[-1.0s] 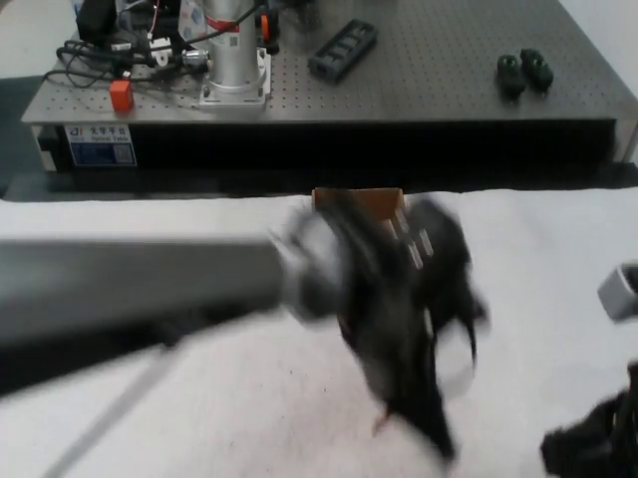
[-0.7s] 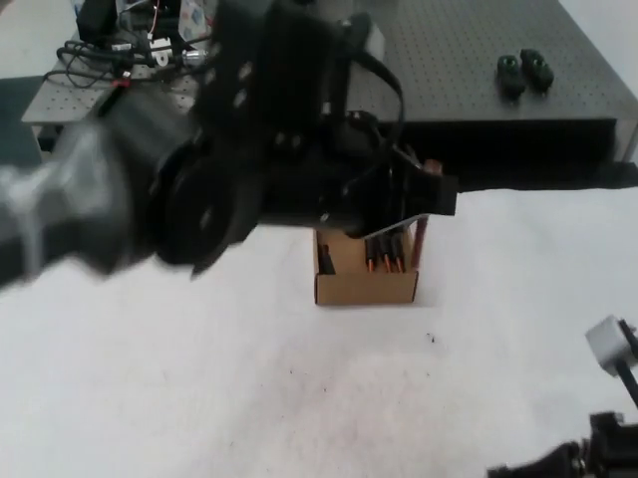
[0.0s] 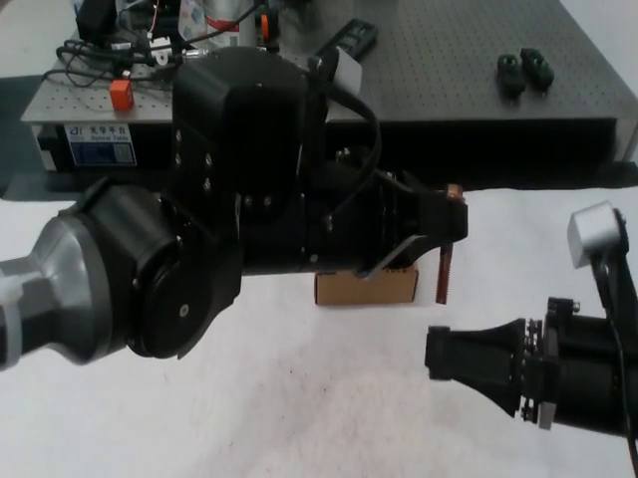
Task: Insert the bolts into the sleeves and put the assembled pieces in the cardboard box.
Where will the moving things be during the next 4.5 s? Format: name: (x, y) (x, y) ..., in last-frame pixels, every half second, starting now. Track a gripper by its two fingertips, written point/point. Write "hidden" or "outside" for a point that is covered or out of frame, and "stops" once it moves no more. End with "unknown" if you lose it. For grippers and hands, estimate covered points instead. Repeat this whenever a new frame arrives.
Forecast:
copper-colored bolt: (448, 244) (450, 245) (467, 248) (405, 207) (353, 237) (350, 257) (350, 263) stops
black sleeve: (438, 353) (443, 296) (466, 244) (405, 199) (352, 230) (349, 251) (350, 260) stops
left gripper: (467, 221)/(456, 214) (470, 223)/(459, 216) (450, 237)/(437, 225) (283, 314)/(270, 345) (177, 435)/(170, 460) outside outside outside outside outside
right gripper: (428, 357)/(429, 344) (433, 301)/(435, 287) (454, 247)/(457, 235) (395, 203)/(397, 194) (343, 229)/(334, 213) (402, 303)/(387, 265) (509, 400)/(497, 331) outside outside outside

